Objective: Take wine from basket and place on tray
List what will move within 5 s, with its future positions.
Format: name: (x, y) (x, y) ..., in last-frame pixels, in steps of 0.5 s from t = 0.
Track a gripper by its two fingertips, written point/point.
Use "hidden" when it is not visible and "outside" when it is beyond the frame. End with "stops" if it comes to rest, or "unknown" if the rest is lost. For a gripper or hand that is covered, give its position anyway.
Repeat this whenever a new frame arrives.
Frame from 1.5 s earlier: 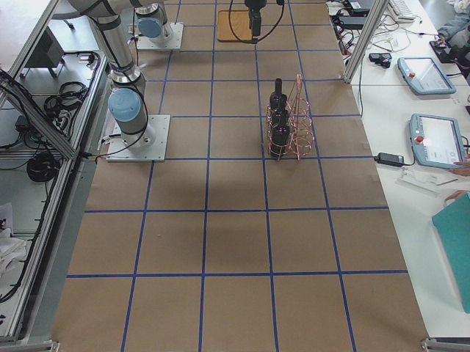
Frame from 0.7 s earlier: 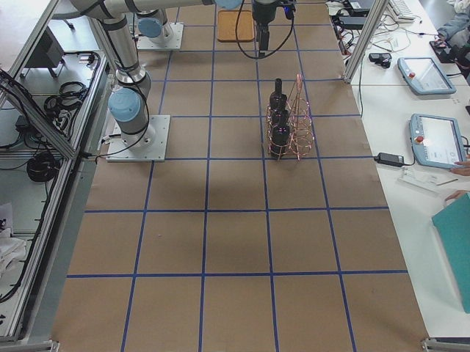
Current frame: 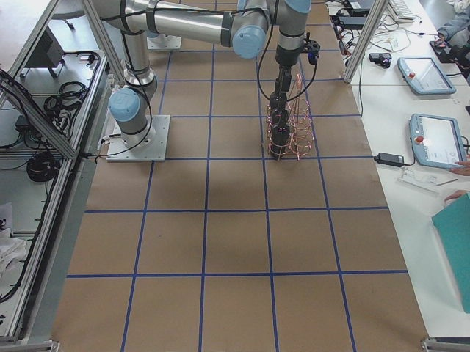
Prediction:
dark wine bottle: (280, 120) (280, 120) (280, 120) (280, 120) (280, 120) (275, 111) (265, 94) (256, 77) (247, 63) (239, 50) (239, 53)
right gripper: (281, 96)/(281, 91) (281, 102)/(281, 96) (281, 107)/(281, 101) (281, 107)/(281, 102) (282, 106)/(282, 102) (277, 95)/(277, 92) (267, 75)/(267, 72) (257, 55)/(257, 52) (248, 43)/(248, 40) (240, 32)/(240, 29) (239, 34)/(239, 31)

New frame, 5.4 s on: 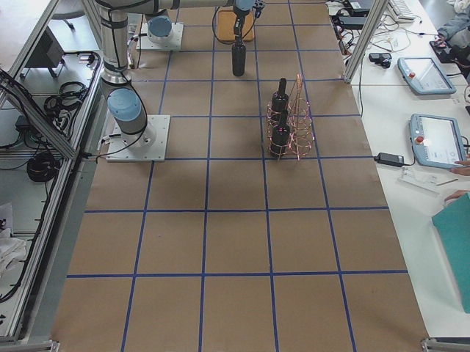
right gripper: (238, 37)/(238, 33) (245, 37)/(245, 34) (248, 46)/(248, 43) (250, 61)/(250, 57) (251, 58)/(251, 54) stops

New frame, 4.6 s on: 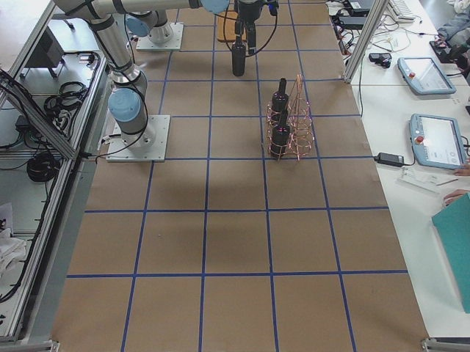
dark wine bottle: (239, 55) hidden hidden hidden hidden hidden (236, 11) stops

